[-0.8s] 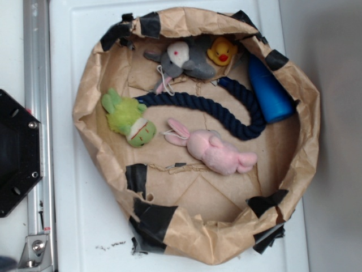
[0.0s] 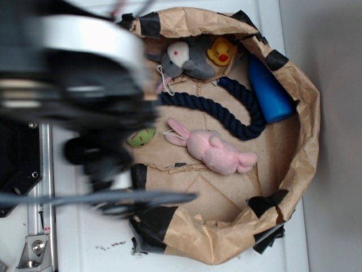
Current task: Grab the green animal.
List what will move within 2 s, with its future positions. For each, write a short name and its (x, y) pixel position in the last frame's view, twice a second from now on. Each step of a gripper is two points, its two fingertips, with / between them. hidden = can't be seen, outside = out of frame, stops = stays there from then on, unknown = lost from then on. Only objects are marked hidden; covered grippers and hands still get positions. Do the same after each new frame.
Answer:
green plush animal: (128, 118) hidden hidden hidden (120, 90)
robot gripper: (139, 91)/(131, 144) (133, 100)/(124, 137) (131, 100)/(120, 128) (132, 89)/(121, 115) (133, 77)/(122, 103)

